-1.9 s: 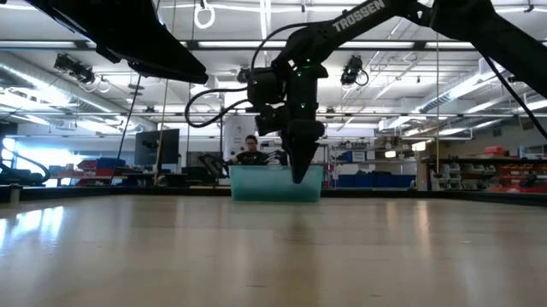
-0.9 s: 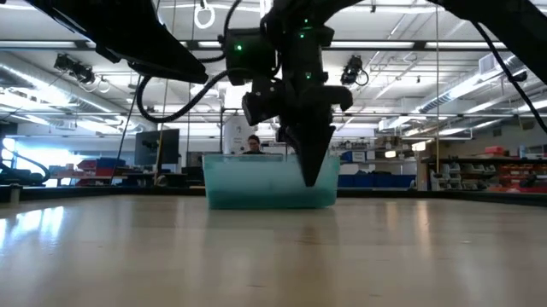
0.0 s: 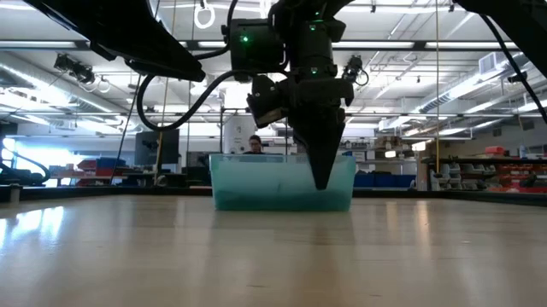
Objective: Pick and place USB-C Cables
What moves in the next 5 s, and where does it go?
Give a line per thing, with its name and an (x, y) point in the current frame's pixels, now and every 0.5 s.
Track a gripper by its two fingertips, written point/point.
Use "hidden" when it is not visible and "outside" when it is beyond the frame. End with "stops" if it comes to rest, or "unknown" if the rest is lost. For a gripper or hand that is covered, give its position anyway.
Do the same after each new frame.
robot's left gripper: (203, 76)/(199, 69) (203, 76)/(199, 69) (203, 76)/(199, 68) (203, 76)/(199, 69) (204, 75)/(200, 67) (224, 42)/(221, 31) (227, 16)/(224, 3) (173, 38)/(167, 25) (161, 51)/(154, 38) (158, 65)/(153, 57) (156, 62)/(153, 56)
robot's right gripper: (329, 198)/(329, 198) (329, 198)/(329, 198) (333, 198)/(333, 198) (340, 200)/(339, 201) (320, 140)/(320, 144) (325, 34)/(325, 41) (398, 19)/(395, 28) (431, 22)/(426, 32) (444, 30)/(436, 40) (464, 38)/(454, 48) (454, 47)/(445, 55)

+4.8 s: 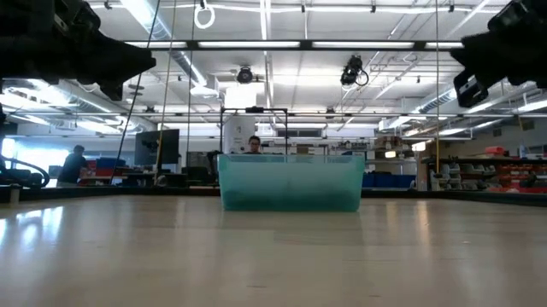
robot's left gripper: (156, 62)/(152, 56) (156, 74)/(153, 69) stops
robot's right gripper: (461, 45)/(451, 54) (446, 67)/(438, 74) (445, 68)/(437, 75) (440, 71)/(437, 74) stops

